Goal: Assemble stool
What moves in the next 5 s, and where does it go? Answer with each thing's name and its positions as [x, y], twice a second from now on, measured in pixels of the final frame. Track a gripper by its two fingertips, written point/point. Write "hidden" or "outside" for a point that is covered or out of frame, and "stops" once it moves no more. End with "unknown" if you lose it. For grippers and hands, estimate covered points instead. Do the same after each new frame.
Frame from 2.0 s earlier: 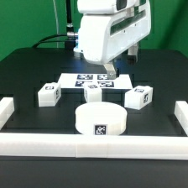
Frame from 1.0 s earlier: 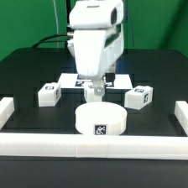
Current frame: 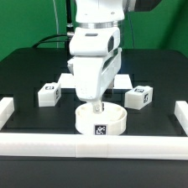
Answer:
round white stool seat: [101, 119] [100, 119] [99, 119] [97, 120] [104, 121] [133, 126] [160, 129] [161, 129] [160, 128] [154, 127] [154, 127]
gripper: [99, 110]/[107, 97] [99, 116]/[106, 102] [100, 112]/[103, 106] [102, 109]/[102, 108] [105, 110]/[105, 109] [138, 114]/[138, 114] [161, 119]/[162, 118] [165, 118]/[165, 118] [159, 122]/[164, 111] [146, 100]/[154, 89] [139, 87]/[150, 78]

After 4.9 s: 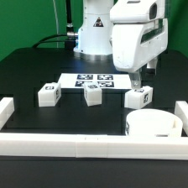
gripper: [139, 87]/[150, 78] [132, 88]/[151, 80] [122, 88]/[152, 83] [116, 86]/[147, 85] [118, 84]/[148, 86] [119, 87]/[147, 90] [116, 85]/[144, 88] [118, 88]/[146, 91] [117, 92]/[145, 95] [120, 94]/[148, 98] [122, 99]/[150, 101]

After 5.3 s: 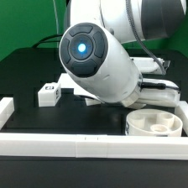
white stool leg: [138, 97] [138, 97] [138, 90] [139, 75] [142, 65] [149, 59] [154, 59] [170, 65] [178, 72] [165, 78] [152, 83]
gripper: [122, 100]/[150, 103] [130, 101]/[144, 102] [130, 100]/[145, 101] [132, 72]/[147, 73] [134, 75]/[150, 75] [139, 59]/[157, 57] [145, 57]/[163, 55] [163, 58]/[182, 56] [174, 63]/outside [150, 73]/[169, 71] [142, 75]/[161, 73]

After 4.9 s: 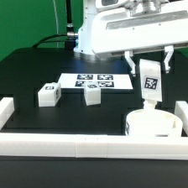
white stool leg: [151, 83] [158, 84] [164, 85] [168, 89] [166, 95] [166, 96] stops
gripper: [144, 74]/[163, 73] [151, 76]/[171, 73] [156, 77]/[176, 74] [158, 81]/[177, 78] [157, 87]/[175, 85] [156, 89]/[175, 86] [156, 89]/[175, 86] [151, 91]/[180, 87] [147, 90]/[183, 85] [144, 71]/[182, 66] [144, 72]/[182, 66]

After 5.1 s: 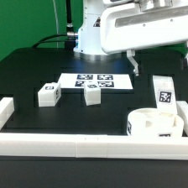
white stool leg: [165, 98] [165, 98] [165, 98] [165, 98] [165, 98] [165, 98] [164, 98] [163, 98] [163, 98] [167, 98] [170, 98]
gripper: [144, 74]/[182, 68] [143, 72]/[180, 66] [148, 71]/[183, 65] [156, 76]/[183, 67] [163, 78]/[175, 66] [164, 86]/[167, 74] [162, 91]/[166, 79] [162, 89]/[164, 82] [162, 88]/[165, 83] [160, 88]/[171, 83] [161, 87]/[176, 84]

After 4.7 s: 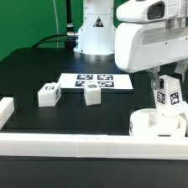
round white stool seat: [158, 126] [158, 126] [161, 126] [160, 125] [159, 123] [159, 121] stops
white stool leg: [169, 98] [170, 98] [176, 98] [178, 98] [179, 98] stops
gripper: [161, 88]/[174, 83] [161, 87]/[178, 84] [165, 86]/[184, 85] [170, 85]/outside [173, 84]/outside [179, 83]/outside [174, 81]/outside [174, 74]/outside [172, 74]/outside [171, 76]/outside [179, 77]/outside

